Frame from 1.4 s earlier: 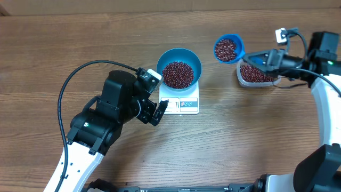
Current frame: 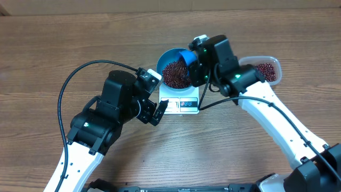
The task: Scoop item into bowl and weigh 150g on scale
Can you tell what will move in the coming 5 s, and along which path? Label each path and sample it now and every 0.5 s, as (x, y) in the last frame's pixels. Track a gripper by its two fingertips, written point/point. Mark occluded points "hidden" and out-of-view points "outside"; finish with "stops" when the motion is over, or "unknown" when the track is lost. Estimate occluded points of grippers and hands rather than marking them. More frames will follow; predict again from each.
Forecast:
blue measuring scoop: (189, 60) (190, 59) (190, 58) (191, 58) (191, 58) (193, 57) (196, 54) (199, 52) (239, 48) (267, 53) (278, 54)
robot's right gripper: (191, 68)/(191, 68) (194, 67)/(194, 67) (194, 66)/(194, 66) (194, 66)/(194, 66) (194, 66)/(194, 66) (193, 67)/(193, 67) (192, 64)/(192, 64) (202, 57)/(202, 57) (247, 50)/(247, 50) (271, 58)/(271, 58) (280, 60)/(280, 60)

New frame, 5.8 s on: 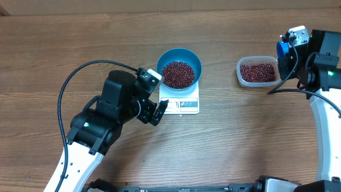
blue measuring scoop: (285, 52) (254, 46) (213, 44) (187, 52) (183, 62) (183, 67) (182, 70) (177, 73) (175, 68) (174, 63) (175, 61)
robot's right gripper: (286, 59)/(286, 59) (272, 57)/(272, 57) (212, 51)/(212, 51) (190, 62)/(190, 62) (189, 67)/(189, 67) (188, 71)/(188, 71) (187, 74)/(187, 74) (184, 74)/(184, 74) (181, 70)/(181, 70) (181, 66)/(181, 66) (182, 65)/(182, 65)

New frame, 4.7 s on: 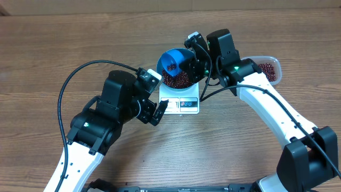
blue measuring scoop: (174, 62) (175, 61) (189, 52) (218, 55) (248, 59) (271, 62) hidden (255, 50) (191, 49) (184, 57) (188, 60)
robot's right gripper: (181, 66)/(181, 66) (183, 64)/(183, 64) (197, 55)/(197, 55) (225, 49)/(225, 49) (253, 54)/(253, 54) (273, 65)/(273, 65) (272, 63)/(272, 63) (253, 56)/(253, 56) (199, 55)/(199, 55) (190, 62)/(190, 62) (193, 64)/(193, 64)

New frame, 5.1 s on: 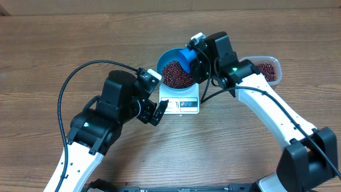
blue measuring scoop: (188, 60) (184, 65) (179, 71) (179, 71) (180, 70) (178, 71) (177, 66) (178, 61) (178, 61) (181, 61) (186, 60)
robot's right gripper: (192, 65)/(192, 65) (191, 69)/(191, 69) (185, 74)/(185, 74) (185, 71)/(185, 71) (187, 73)/(187, 73) (183, 76)/(183, 76) (182, 69)/(182, 69) (185, 65)/(185, 65) (185, 65)/(185, 65) (187, 64)/(187, 64) (192, 65)/(192, 65)

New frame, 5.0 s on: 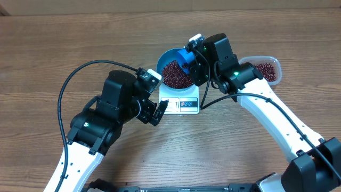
blue measuring scoop: (186, 60) (186, 58) (184, 60) (183, 60) (182, 61) (180, 62) (188, 53) (219, 39) (229, 38) (193, 50) (185, 63)
robot's right gripper: (192, 65)/(192, 65) (192, 64)/(192, 64) (190, 65)/(190, 65) (189, 65)/(189, 65) (186, 67)/(186, 67) (184, 68)/(184, 68) (191, 57)/(191, 57) (221, 44)/(221, 44) (237, 42)/(237, 42) (199, 58)/(199, 58) (192, 67)/(192, 67)

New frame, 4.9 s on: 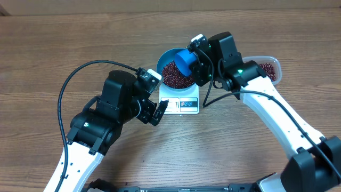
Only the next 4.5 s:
blue measuring scoop: (186, 62) (183, 65) (181, 67) (180, 65) (180, 63) stops
robot's right gripper: (192, 67)/(192, 67) (190, 72)/(190, 72) (183, 74)/(183, 74) (185, 69)/(185, 69) (185, 67)/(185, 67) stops

